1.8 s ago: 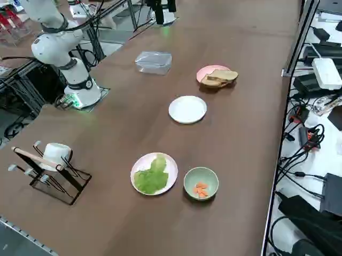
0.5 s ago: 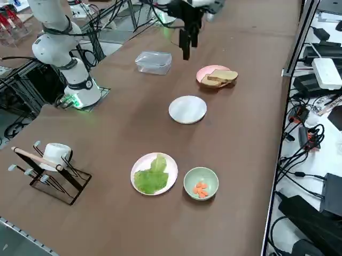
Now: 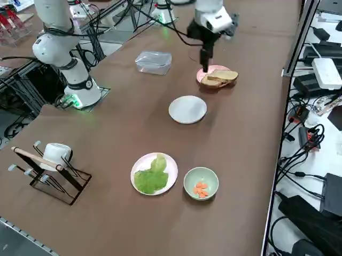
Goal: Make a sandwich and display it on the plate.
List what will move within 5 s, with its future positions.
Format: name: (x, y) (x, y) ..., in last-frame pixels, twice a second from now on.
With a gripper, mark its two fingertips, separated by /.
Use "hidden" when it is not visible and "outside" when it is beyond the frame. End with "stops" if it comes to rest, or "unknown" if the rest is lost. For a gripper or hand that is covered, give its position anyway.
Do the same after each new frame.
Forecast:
gripper: (205, 72)/(210, 57) (227, 77)/(229, 62) (239, 79)/(239, 64) (240, 80)/(239, 64) (238, 84)/(236, 69) (236, 88)/(235, 73) (235, 87)/(234, 73) (235, 85)/(234, 72) (234, 86)/(234, 73) (234, 86)/(233, 74) (233, 85)/(233, 77)

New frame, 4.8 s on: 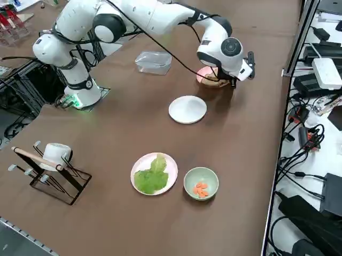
large bread slice: (223, 76) (223, 76) (224, 76) (223, 66) (222, 54) (220, 57) (217, 66) (212, 77) (204, 86) (199, 90) (194, 93)
gripper: (233, 86)/(233, 74) (233, 84)/(232, 78) (233, 81)/(233, 80) (235, 70)/(235, 68) (232, 54)/(232, 53) (231, 53)/(231, 52) (229, 63)/(230, 61) (220, 82)/(221, 80) (211, 92)/(212, 91) (204, 98)/(206, 96) (197, 97)/(199, 96)

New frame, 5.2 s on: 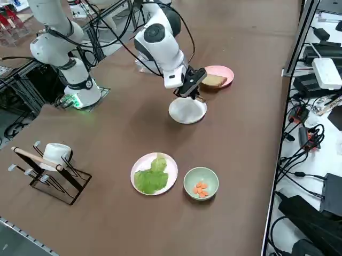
large bread slice: (192, 95) (192, 97) (192, 100) (192, 100) (191, 101) (190, 103) (189, 105) (188, 107) hidden hidden hidden
gripper: (195, 97)/(196, 96) (195, 100)/(197, 99) (195, 102)/(197, 101) (194, 103)/(196, 102) (190, 106)/(201, 96) (191, 104)/(205, 90) (191, 104)/(204, 88) (192, 117)/(204, 100) (194, 152)/(200, 132) (190, 175)/(193, 155) (197, 180)/(198, 161)

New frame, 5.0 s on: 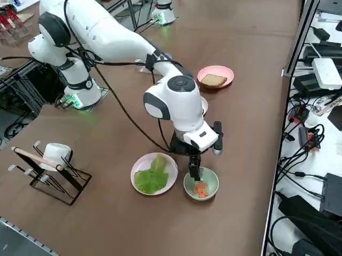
green bowl: (201, 183) (202, 182) (203, 181) (209, 163) (212, 137) (207, 117) (203, 98) (198, 94) (194, 90) stops
orange carrot pieces: (201, 190) (202, 188) (203, 186) (208, 169) (210, 142) (206, 123) (201, 103) (197, 99) (193, 96) (191, 94) hidden
gripper: (197, 180)/(198, 161) (202, 176)/(202, 168) (203, 175)/(203, 173) (209, 153)/(209, 152) (216, 119)/(216, 118) (213, 100)/(213, 99) (207, 88)/(207, 88) (205, 81)/(206, 80) (201, 80)/(202, 79) stops

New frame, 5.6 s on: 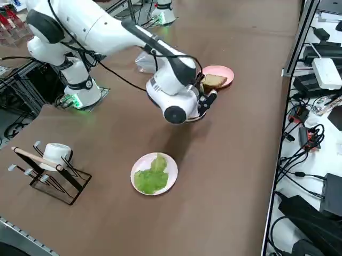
green bowl: (191, 90) (191, 91) (190, 92) (190, 93) (190, 92) (191, 93) (191, 95) (192, 98) (200, 115) (204, 134) (204, 153)
gripper: (198, 80)/(198, 79) (196, 83)/(196, 82) (196, 82)/(196, 81) (194, 85)/(195, 84) (195, 83)/(195, 82) (193, 81)/(193, 80) (193, 80)/(193, 79) (194, 87)/(194, 86) (200, 101)/(201, 100) (208, 128)/(208, 127) (205, 153)/(205, 152)

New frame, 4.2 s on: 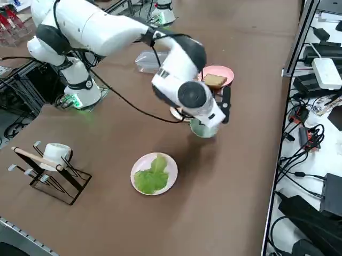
green bowl: (205, 124) (204, 143) (204, 163) (204, 183) (206, 184) stops
gripper: (206, 112)/(206, 111) (207, 142)/(207, 141) (204, 161)/(204, 160) (201, 174)/(201, 173) (205, 175)/(204, 174) (207, 175)/(207, 173) (210, 179)/(208, 164) (199, 177)/(197, 159) (168, 169)/(169, 151) (146, 175)/(150, 157) (145, 179)/(148, 161)

